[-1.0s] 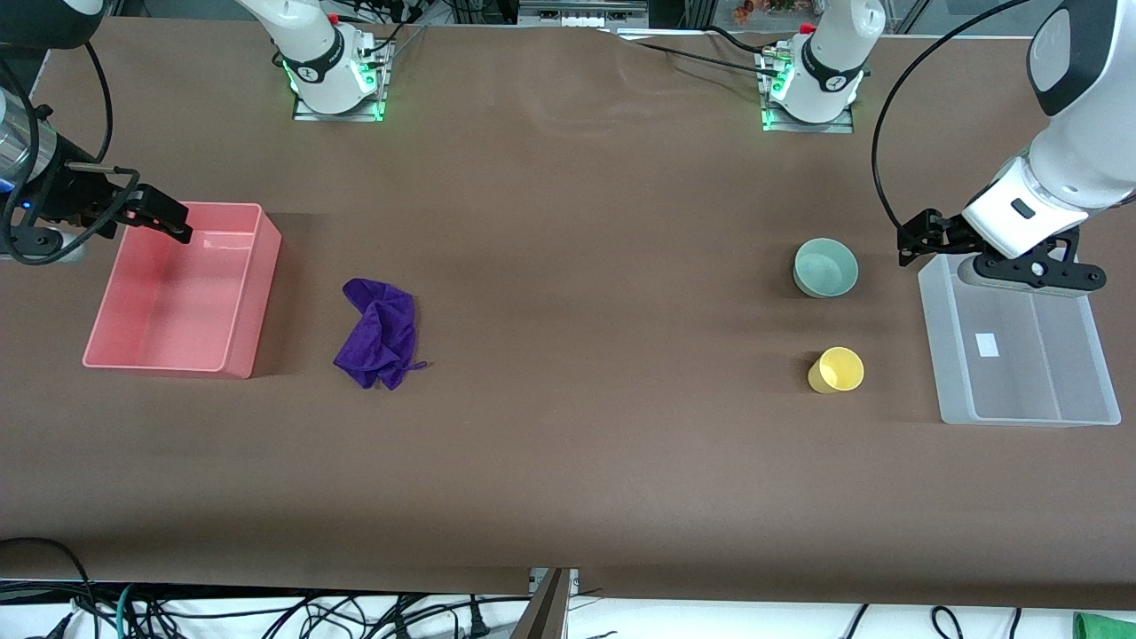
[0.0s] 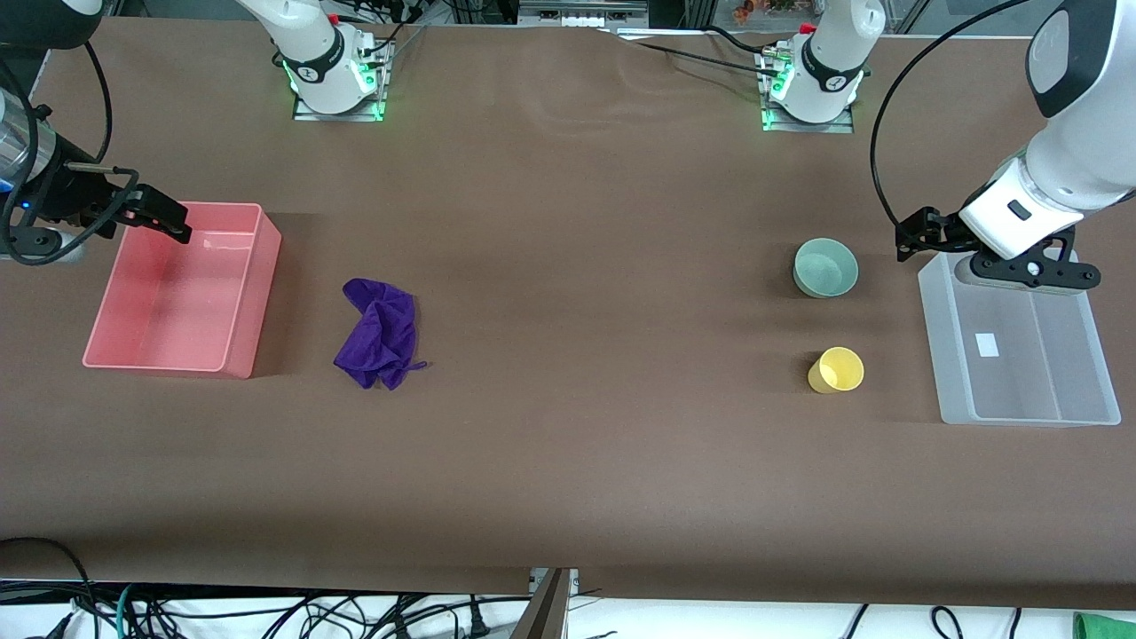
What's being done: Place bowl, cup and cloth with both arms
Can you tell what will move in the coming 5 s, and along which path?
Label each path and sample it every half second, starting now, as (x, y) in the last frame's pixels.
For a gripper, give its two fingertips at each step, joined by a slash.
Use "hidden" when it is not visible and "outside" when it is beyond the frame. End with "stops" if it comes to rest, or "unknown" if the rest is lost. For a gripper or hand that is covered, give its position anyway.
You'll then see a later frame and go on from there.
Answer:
purple cloth: (378, 334) (378, 334) (378, 334) (378, 334) (378, 334) (377, 334) (375, 337) (275, 319) (142, 272) (179, 281) (196, 285)
green bowl: (825, 268) (825, 268) (825, 268) (825, 268) (825, 268) (828, 266) (841, 260) (946, 252) (1015, 291) (989, 316) (989, 316)
robot's left gripper: (902, 255)/(969, 262) (900, 251)/(966, 258) (903, 243)/(967, 251) (884, 244)/(940, 258) (853, 268)/(894, 296) (829, 267)/(851, 285) (850, 284)/(851, 285) (977, 273)/(978, 274) (1037, 314)/(1038, 315) (1007, 329)/(1027, 346) (990, 329)/(1042, 358)
robot's right gripper: (114, 232)/(183, 237) (115, 233)/(184, 238) (157, 262)/(223, 263) (262, 310)/(316, 308) (348, 339)/(394, 332) (368, 341)/(398, 336) (377, 342)/(382, 341) (259, 311)/(265, 310) (126, 267)/(133, 267) (170, 276)/(175, 276) (164, 289)/(188, 286)

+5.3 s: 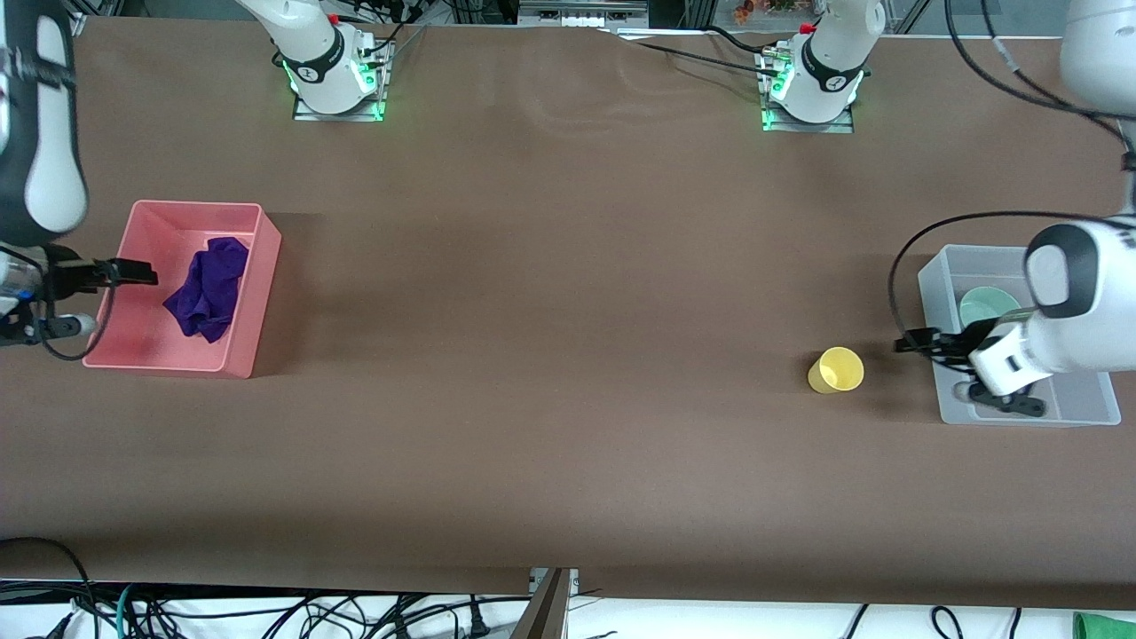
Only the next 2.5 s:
yellow cup: (836, 371) (840, 372) (870, 366) (948, 344) (969, 334) (990, 324)
robot's left gripper: (901, 345)/(946, 357) (854, 369)/(881, 371) (863, 372)/(865, 372) (1009, 340)/(1012, 341) (1027, 316)/(1034, 319) (1007, 312)/(1053, 330)
robot's right gripper: (100, 287)/(153, 279) (126, 271)/(190, 256) (102, 275)/(172, 271) (75, 273)/(149, 270) (84, 256)/(159, 256) (85, 257)/(160, 258)

